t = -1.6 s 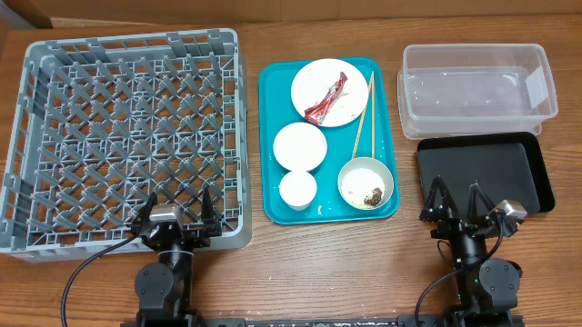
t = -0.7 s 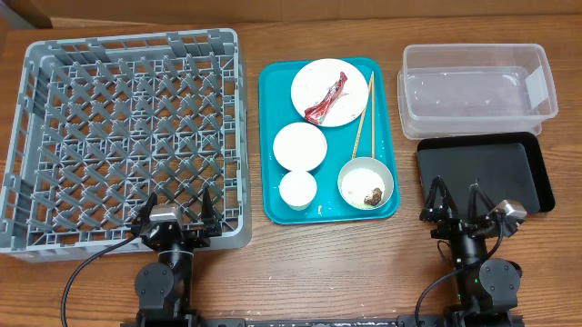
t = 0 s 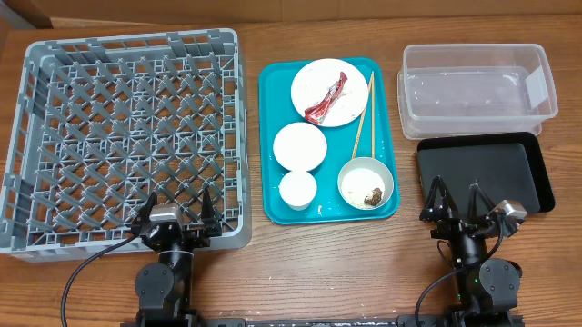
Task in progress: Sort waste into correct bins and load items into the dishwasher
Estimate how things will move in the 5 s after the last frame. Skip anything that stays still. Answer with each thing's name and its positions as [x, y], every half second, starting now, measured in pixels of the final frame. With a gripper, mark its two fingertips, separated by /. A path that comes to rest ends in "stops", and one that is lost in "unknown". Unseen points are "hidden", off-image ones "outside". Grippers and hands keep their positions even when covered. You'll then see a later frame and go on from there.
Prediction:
robot's right gripper: [437, 178]/[473, 186] [437, 178]/[473, 186] [437, 178]/[473, 186] [437, 178]/[473, 186] [437, 178]/[473, 186] [437, 178]/[473, 186] [437, 178]/[473, 186] [437, 178]/[473, 186] [438, 177]/[477, 182] [425, 181]/[468, 180] [418, 184]/[464, 176]

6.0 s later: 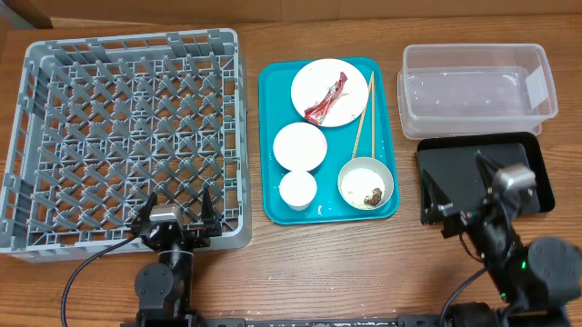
red wrapper: [326, 99] [326, 99] [326, 99] [326, 99] [326, 99] [329, 102] [332, 105] [338, 109] hidden [463, 69] [457, 77]
crumpled white napkin: [330, 94] [330, 94] [330, 94] [330, 94] [330, 94] [329, 94] [328, 94] [346, 77] [387, 34] [448, 39] [458, 55]
robot's right gripper: [422, 168]/[475, 152] [404, 120]/[451, 109] [370, 81]/[412, 77] [342, 48]/[383, 45] [318, 75]/[357, 76] [319, 83]/[357, 84] [328, 96]/[349, 95] [340, 100]/[341, 100] [390, 41]/[390, 41] [473, 54]/[474, 54] [469, 66]/[470, 66]

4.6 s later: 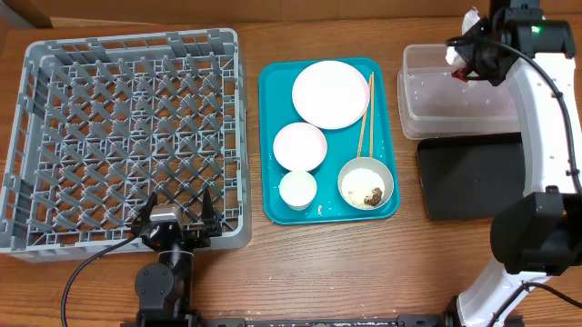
red wrapper: [463, 69] [457, 77] [456, 77] [451, 81] [442, 90] [438, 95] hidden hidden [445, 93] stops
crumpled white napkin: [462, 43] [458, 55] [458, 56] [452, 64] [440, 82] [434, 94] hidden hidden [435, 93] stops
robot's right gripper: [475, 57]/[476, 57] [469, 66]/[469, 66] [469, 66]/[469, 66] [463, 73]/[463, 73] [448, 73]/[466, 91] [440, 62]/[467, 80] [382, 97]/[415, 108] [347, 146]/[375, 148] [335, 185]/[355, 182] [338, 192]/[348, 190] [341, 191]/[344, 190]

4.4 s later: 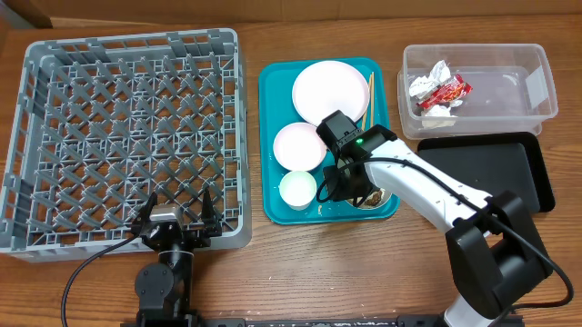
grey bowl: [366, 183] [368, 185] [371, 187] [370, 173] [400, 163] [451, 153] [452, 154] [456, 161] [469, 155] [475, 145] [475, 144]
white rice: [363, 187] [366, 189] [369, 191] [368, 178] [397, 169] [449, 157] [458, 161] [463, 177] [467, 189] stops
brown food scrap: [374, 197] [376, 199] [378, 200] [376, 187] [404, 178] [454, 167] [459, 168] [463, 183] [470, 195] stops
robot's right gripper: [337, 192]/[350, 190] [340, 191]/[345, 190] [345, 192]/[345, 192] [345, 174]/[345, 174] [374, 160]/[375, 160] [430, 143]/[430, 143] [447, 138]/[447, 138] [460, 157]/[460, 157] [482, 148]/[482, 148] [491, 143]/[491, 143] [495, 141]/[495, 141]

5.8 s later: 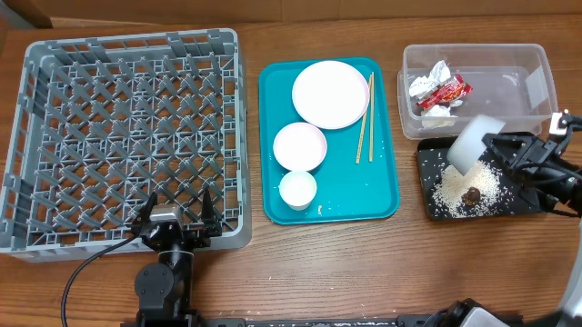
grey bowl: [475, 144] [420, 158] [374, 172] [361, 183] [351, 183] stops
white cup: [297, 190] [297, 190] [297, 190] [297, 190] [297, 190] [297, 190] [297, 190] [297, 190] [297, 190] [298, 188] [303, 176]
robot's right gripper: [483, 137]/[483, 137] [391, 142]/[391, 142] [352, 169]/[352, 169] [338, 180]/[344, 180] [322, 151]/[343, 151] [307, 133]/[333, 133] [314, 145]/[338, 145] [318, 151]/[342, 153] [313, 172]/[332, 174] [312, 183]/[323, 184] [316, 189]/[317, 189]

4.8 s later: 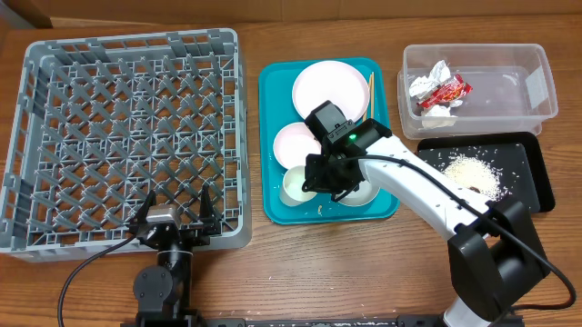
white cup: [298, 186] [310, 160] [323, 133] [326, 122] [326, 122] [323, 117] [309, 120] [293, 126] [284, 129] [258, 119] [218, 105]
robot's left gripper: [155, 192]/[203, 187] [159, 207]/[201, 198] [213, 215]/[221, 199] [240, 231]/[232, 206] [249, 176]/[243, 155] [279, 135]/[275, 123] [285, 142]/[282, 130] [292, 146]/[289, 125] [293, 144]/[291, 129] [279, 133]/[276, 124] [184, 113]/[180, 109]
robot's right gripper: [317, 186]/[318, 186] [318, 188]/[319, 188] [353, 126]/[354, 126] [350, 125]/[350, 125] [349, 126]/[349, 126] [347, 119]/[347, 119] [337, 118]/[337, 118] [312, 126]/[312, 126] [303, 130]/[304, 130] [301, 128]/[309, 130] [331, 123]/[350, 131]

